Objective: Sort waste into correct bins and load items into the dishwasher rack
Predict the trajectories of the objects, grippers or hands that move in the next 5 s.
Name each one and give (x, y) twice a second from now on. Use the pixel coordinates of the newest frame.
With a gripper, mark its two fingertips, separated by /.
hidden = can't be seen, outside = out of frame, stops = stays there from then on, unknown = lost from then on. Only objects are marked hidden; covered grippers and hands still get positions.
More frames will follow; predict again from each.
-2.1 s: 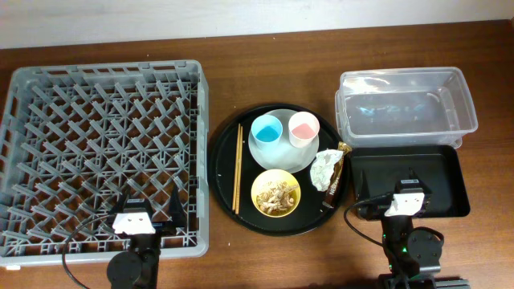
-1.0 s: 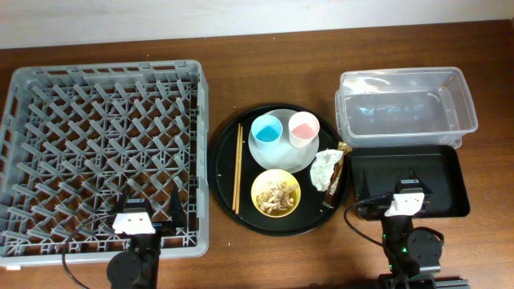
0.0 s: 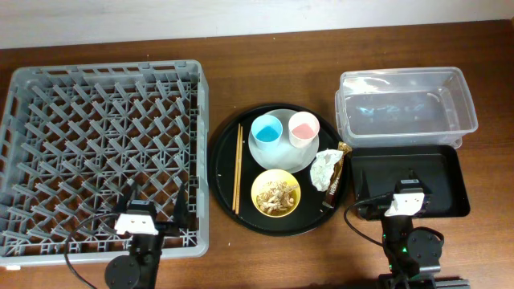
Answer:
wooden chopstick: (236, 167) (236, 167) (236, 167) (236, 167) (236, 167) (236, 167) (236, 167) (236, 167) (236, 167) (236, 167) (225, 149)
left gripper: (133, 183)/(182, 185) (175, 179)/(182, 211) (200, 151)/(197, 169) (222, 155)/(235, 159) (229, 161)/(247, 163) (234, 164)/(251, 167) (233, 162)/(251, 165) (230, 157)/(249, 160) (230, 170)/(248, 173) (232, 170)/(242, 171) (224, 155)/(229, 155)

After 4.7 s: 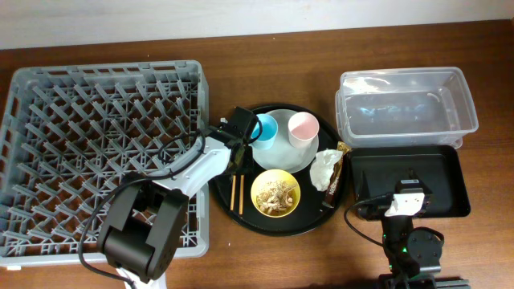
wooden chopstick: (235, 167) (219, 137) (191, 137) (180, 149) (185, 156) (189, 164) stops
wooden chopstick: (243, 171) (243, 171) (243, 171) (243, 171) (243, 171) (243, 171) (243, 171) (243, 171) (243, 170) (237, 146) (182, 159)
left gripper: (234, 169)/(239, 170) (217, 145)/(223, 146) (189, 141)/(196, 142) (186, 150)/(195, 151) (205, 158)/(218, 160) (224, 166)/(240, 169) (234, 178)/(252, 181) (236, 182)/(253, 184) (239, 183)/(245, 184) (234, 168)/(241, 169) (180, 171)/(187, 172)

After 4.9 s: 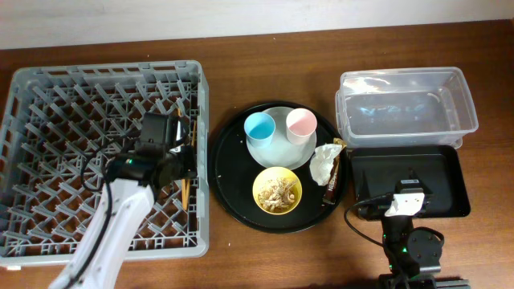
left gripper: (180, 171)/(186, 172) (182, 171)/(190, 172) (182, 151)/(188, 166) (181, 128)/(186, 159) stops
right gripper: (363, 172)/(412, 169) (363, 172)/(412, 169) (363, 172)/(412, 169) (363, 172)/(412, 169) (366, 176)/(409, 169) (376, 190)/(398, 170) (375, 198)/(384, 171) (340, 186)/(359, 172) (313, 176)/(339, 171) (314, 173)/(331, 169) (336, 147)/(343, 144)

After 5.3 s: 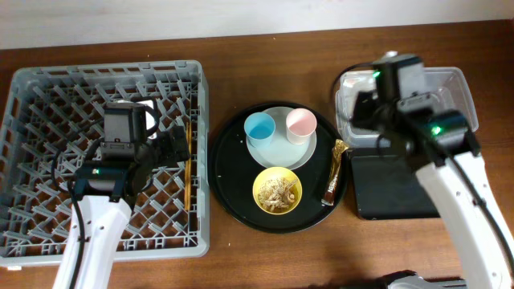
crumpled white napkin: hidden (388, 124) (404, 120) (407, 120) (407, 120) (407, 120) (407, 120) hidden (407, 120) hidden (407, 120)
gold and brown wrapper: (334, 173) (334, 173) (334, 173) (334, 173) (334, 173) (334, 173) (332, 158) (370, 89) (374, 93) (377, 115) (377, 115)
right gripper: (357, 119)/(362, 114) (385, 114)/(392, 115) (371, 124)/(406, 144) (326, 173)/(353, 178) (325, 180)/(350, 183) (325, 185)/(345, 188) (328, 171)/(335, 172) (360, 109)/(365, 110) (367, 105)/(373, 108) (357, 136)/(381, 153) (278, 197)/(294, 207)

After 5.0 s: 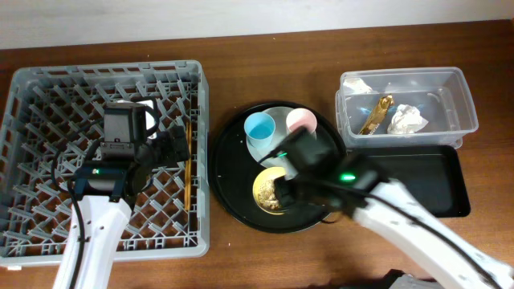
yellow bowl: (277, 190) (282, 189) (290, 188) (291, 188) (291, 188) (292, 188) (314, 181) (337, 174) (371, 165) (388, 163) (398, 161)
beige food scraps: (277, 194) hidden hidden hidden hidden hidden hidden (347, 177) (373, 174) (396, 177) (408, 179)
right gripper: (278, 197)/(294, 207) (249, 207)/(268, 199) (258, 208)/(273, 197) (261, 206)/(273, 198) (264, 203)/(272, 198) (266, 202)/(272, 197) (287, 192)/(293, 188) (310, 180)/(316, 177) (348, 164)/(354, 162) (383, 155)/(389, 157) (403, 151)/(408, 155)

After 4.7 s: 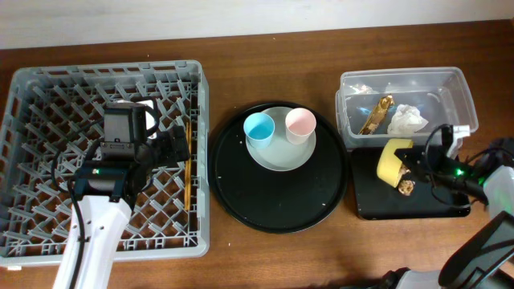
yellow bowl: (394, 162) (400, 161) (406, 159) (411, 157) (414, 155) (379, 165) (296, 184) (280, 196) stops
beige food scraps: (405, 178) (410, 180) (416, 182) stops
right gripper: (397, 152)/(402, 155) (407, 151)/(411, 155) (417, 150)/(420, 155) (423, 149)/(427, 154) (426, 147)/(429, 153) (370, 154)/(375, 157) (270, 193)/(277, 189) (260, 195)/(270, 191) (277, 153)/(299, 151) (290, 140)/(317, 145) (288, 142)/(312, 139)

